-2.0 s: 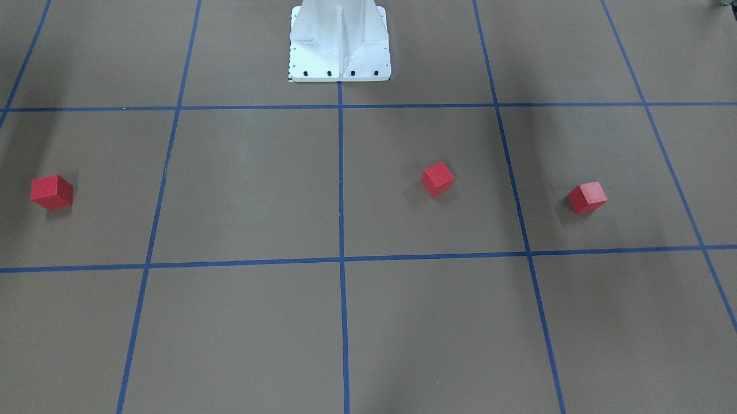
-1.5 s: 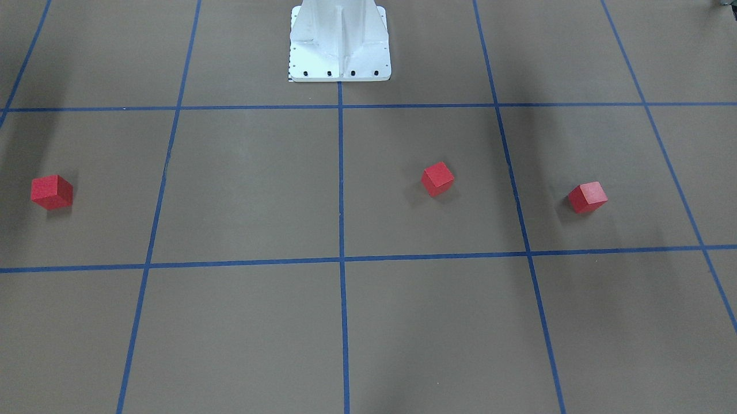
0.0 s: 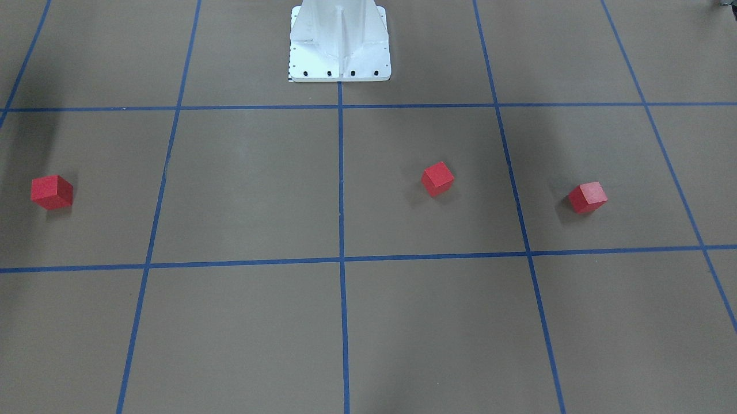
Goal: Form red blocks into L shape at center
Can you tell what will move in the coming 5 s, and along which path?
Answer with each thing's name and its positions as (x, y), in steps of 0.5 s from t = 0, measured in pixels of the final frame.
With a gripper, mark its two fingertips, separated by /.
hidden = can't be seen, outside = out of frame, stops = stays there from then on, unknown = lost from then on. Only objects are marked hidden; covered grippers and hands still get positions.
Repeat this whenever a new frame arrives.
red cube block: (52, 192) (52, 192) (52, 192) (52, 192) (52, 192) (62, 197) (87, 208) (146, 209) (235, 203) (277, 192) (314, 180)
robot's right gripper: outside (41, 186)/outside (49, 192)/(1, 203) (53, 190)/(6, 199) (64, 189)/(19, 199) (71, 192)/(27, 200) (86, 204)/(60, 211) (155, 225)/(128, 232) (268, 204)/(242, 207) (331, 186)/(308, 185) (348, 178)/(326, 178)

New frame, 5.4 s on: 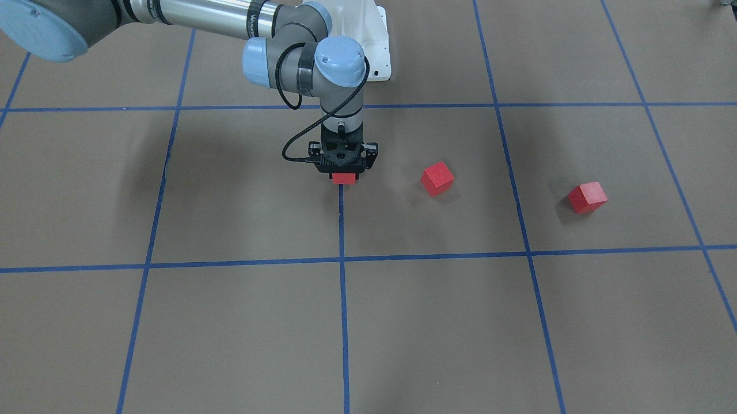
robot's left gripper: outside outside outside (695, 184)/(649, 171) (563, 175)/(524, 172) (483, 161)/(447, 165) (452, 164)/(417, 172) (454, 172)/(419, 182) (457, 175)/(421, 182) (452, 176)/(422, 182) (447, 176)/(419, 183)
robot's right gripper: (355, 179)/(332, 179) (365, 177)/(326, 177) (350, 188)/(306, 188) (253, 217)/(200, 224) (114, 227)/(53, 242) (22, 220)/outside (10, 217)/outside stops

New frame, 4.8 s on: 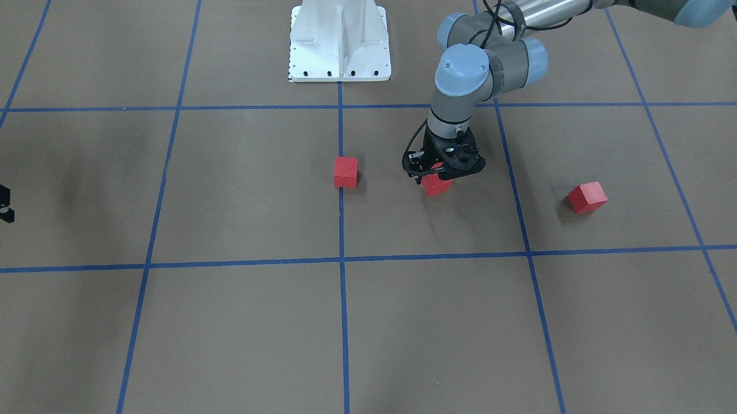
red cube block: (436, 178) (436, 180) (436, 181) (436, 181) (436, 181) (428, 181) (409, 182) (389, 182) (370, 185) (352, 191) (343, 194)
robot's left gripper: (446, 176)/(418, 182) (449, 178)/(421, 185) (452, 180)/(424, 186) (452, 180)/(423, 185) (450, 180)/(422, 185) (447, 181)/(426, 185) (446, 171)/(424, 175) (407, 179)/(383, 181) (371, 189)/(346, 189) (356, 195)/(331, 194) (356, 197)/(331, 194)

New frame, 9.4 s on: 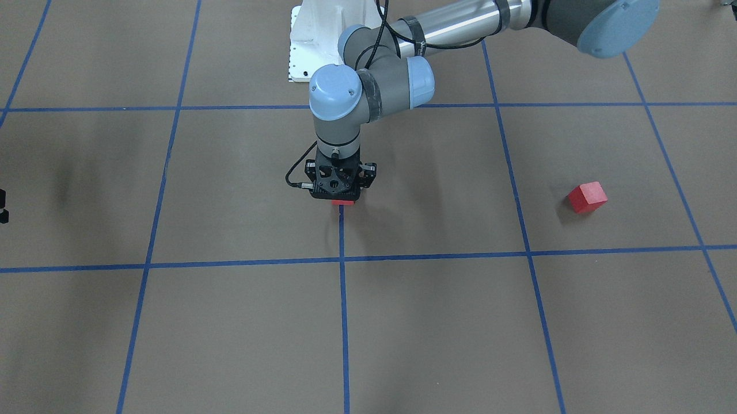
robot's left gripper: (353, 194)/(331, 193) (353, 194)/(331, 193) (353, 194)/(331, 193) (355, 194)/(332, 193) (355, 194)/(333, 193) (355, 194)/(332, 192) (363, 192)/(323, 189) (355, 176)/(313, 171) (422, 160)/(377, 156) (547, 173)/(501, 170) (619, 176)/(573, 175)

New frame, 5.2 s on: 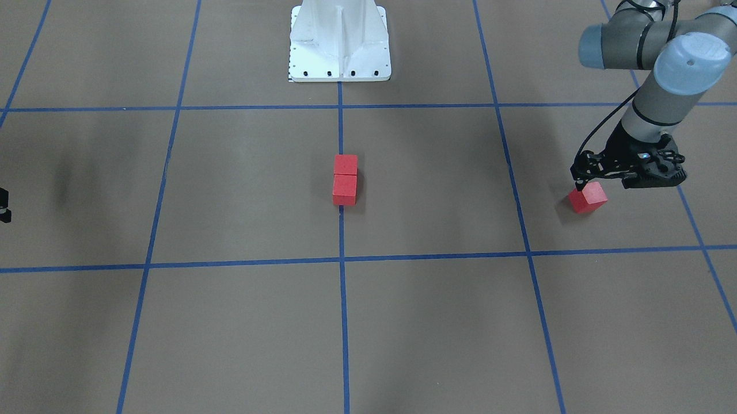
red cube block: (587, 198) (587, 198) (587, 198) (587, 198) (587, 198) (587, 198) (584, 198) (558, 201) (514, 208) (478, 201) (447, 187)
robot's left gripper: (623, 185)/(579, 187) (622, 199)/(582, 203) (622, 198)/(583, 203) (617, 197)/(579, 202) (607, 200)/(571, 203) (601, 201)/(569, 203) (596, 200)/(570, 202) (583, 199)/(560, 199) (530, 217)/(505, 208) (482, 214)/(459, 198) (452, 198)/(432, 180)

